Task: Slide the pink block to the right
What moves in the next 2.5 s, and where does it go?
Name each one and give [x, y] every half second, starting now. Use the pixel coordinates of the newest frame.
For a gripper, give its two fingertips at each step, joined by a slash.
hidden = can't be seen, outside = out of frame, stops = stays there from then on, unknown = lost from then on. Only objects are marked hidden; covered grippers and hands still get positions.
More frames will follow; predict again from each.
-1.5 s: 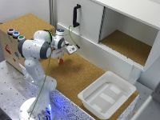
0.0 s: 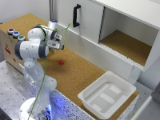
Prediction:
gripper: [56, 49]/[47, 47] [58, 50]/[51, 47] [59, 52]/[53, 48] [59, 55]/[54, 52] [58, 55]/[57, 54] [62, 58]/[62, 58]

